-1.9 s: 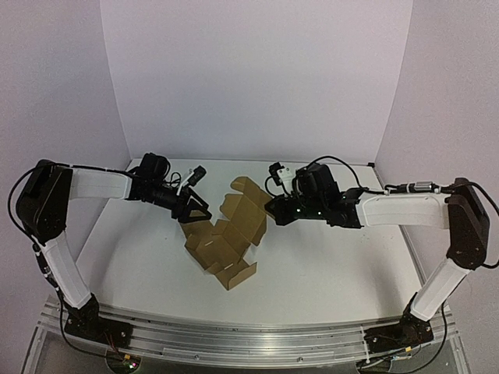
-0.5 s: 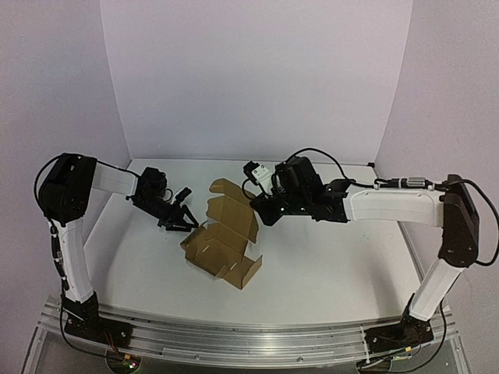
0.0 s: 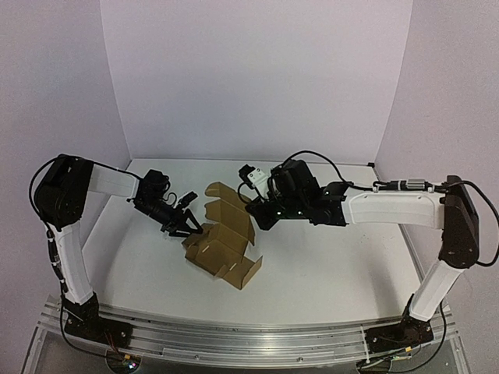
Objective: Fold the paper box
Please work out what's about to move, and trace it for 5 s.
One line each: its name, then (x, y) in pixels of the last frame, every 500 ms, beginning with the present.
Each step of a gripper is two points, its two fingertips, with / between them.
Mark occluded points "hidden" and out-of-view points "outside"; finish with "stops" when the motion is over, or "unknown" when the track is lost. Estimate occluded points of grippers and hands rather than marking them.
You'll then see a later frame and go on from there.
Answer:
brown cardboard box: (225, 236) (221, 232) (217, 232) (213, 232) (212, 230) (211, 238) (214, 241) (219, 240) (224, 243) (229, 246) (230, 247)
robot's right gripper: (248, 209)/(249, 208) (243, 204)/(244, 203) (236, 211)/(236, 211) (232, 211)/(235, 209) (224, 220)/(238, 211) (225, 186)/(246, 177) (219, 206)/(235, 200) (241, 204)/(251, 204) (251, 225)/(266, 227) (267, 238)/(287, 236) (276, 224)/(296, 218)

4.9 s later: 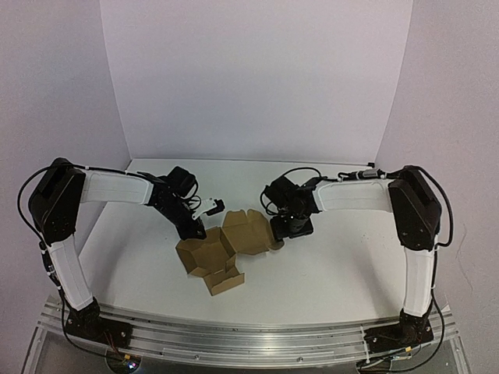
brown cardboard box: (229, 247) (231, 246) (226, 245) (222, 234) (218, 232) (214, 230) (215, 231) (218, 233) (218, 234) stops
robot's left gripper: (204, 237)/(204, 237) (205, 237)/(205, 237) (202, 236)/(203, 236) (194, 234)/(194, 234) (190, 238)/(191, 238) (189, 239)/(189, 239) (190, 242)/(191, 242) (192, 240)/(192, 240) (193, 241)/(194, 241) (195, 241)/(196, 242) (197, 244)/(198, 244)
robot's right gripper: (277, 237)/(297, 232) (238, 203)/(258, 197) (228, 236)/(246, 229) (251, 265)/(272, 267) (247, 261)/(261, 269) (242, 255)/(252, 266) (232, 245)/(237, 254) (227, 249)/(235, 259) (219, 249)/(231, 258) (217, 250)/(231, 258) (228, 256)/(235, 258)

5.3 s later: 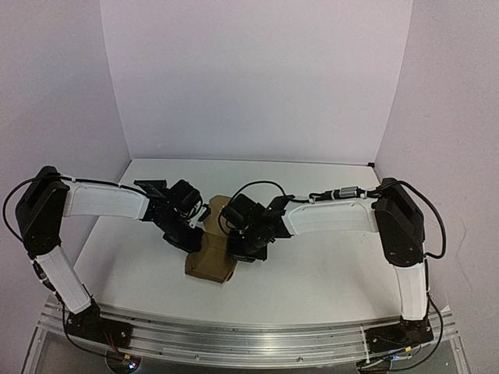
brown cardboard box: (220, 238) (219, 239) (220, 240) (221, 242) (222, 242) (223, 242) (224, 242) (221, 240) (213, 237) stops
robot's left gripper: (197, 249)/(199, 250) (197, 252)/(198, 252) (197, 253)/(197, 253) (196, 253)/(197, 253) (196, 253)/(197, 253) (197, 253)/(197, 253) (197, 253)/(197, 253) (198, 252)/(198, 252) (192, 255)/(200, 259) (187, 248)/(202, 256) (181, 242)/(202, 245)
robot's right gripper: (234, 257)/(237, 258) (235, 256)/(237, 256) (228, 259)/(239, 257) (219, 261)/(236, 256) (197, 288)/(208, 261) (205, 303)/(203, 278) (197, 285)/(196, 269) (208, 276)/(211, 261) (214, 272)/(220, 258) (211, 272)/(217, 261) (212, 277)/(216, 267)

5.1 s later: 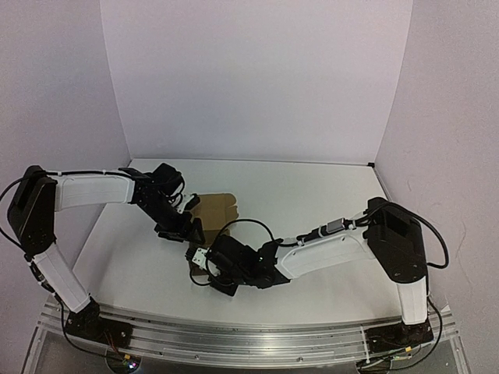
brown cardboard box: (211, 235) (213, 235) (218, 233) (217, 228) (214, 224) (212, 231) (209, 237) stops
robot's left gripper: (182, 240)/(203, 242) (189, 224)/(204, 218) (198, 225)/(198, 225) (197, 225)/(197, 225) (195, 224)/(195, 224) (192, 229)/(192, 229) (189, 238)/(189, 238) (189, 238)/(189, 238) (189, 238)/(189, 238) (188, 236)/(188, 236) (186, 240)/(187, 240)
robot's right gripper: (212, 278)/(217, 268) (214, 282)/(218, 272) (215, 282)/(218, 273) (212, 271)/(216, 262) (217, 270)/(223, 263) (204, 276)/(215, 263) (192, 251)/(209, 236) (198, 277)/(208, 254) (193, 280)/(196, 255) (190, 268)/(193, 246) (180, 245)/(185, 223)

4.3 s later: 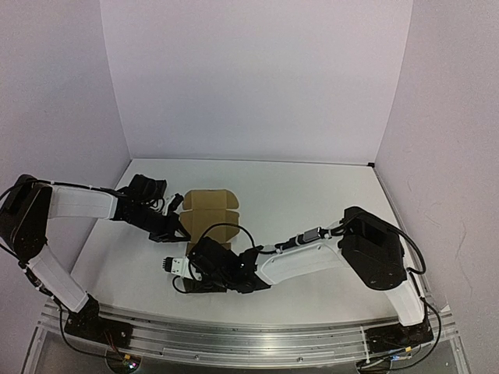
brown cardboard box: (208, 238) (207, 237) (205, 236) (204, 235) (204, 234) (204, 233) (205, 233) (205, 233) (206, 233) (205, 232) (207, 225)
robot's right gripper: (193, 277)/(196, 254) (184, 254)/(188, 233) (181, 245)/(187, 223) (188, 272)/(195, 246) (210, 248)/(233, 232) (199, 288)/(212, 256) (198, 299)/(198, 272) (190, 280)/(193, 253) (199, 302)/(195, 268) (202, 280)/(200, 249) (204, 273)/(209, 243)

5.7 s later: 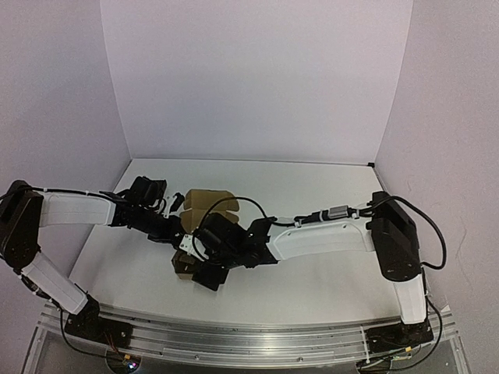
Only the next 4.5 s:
brown cardboard box: (203, 235) (203, 235) (206, 236) (208, 237) stops
robot's right gripper: (197, 279)/(209, 250) (178, 248)/(196, 234) (201, 234)/(220, 244) (190, 246)/(209, 255) (171, 245)/(185, 252) (169, 260)/(185, 257) (213, 313)/(217, 281) (221, 298)/(222, 282) (219, 289)/(221, 274) (215, 281)/(219, 266)

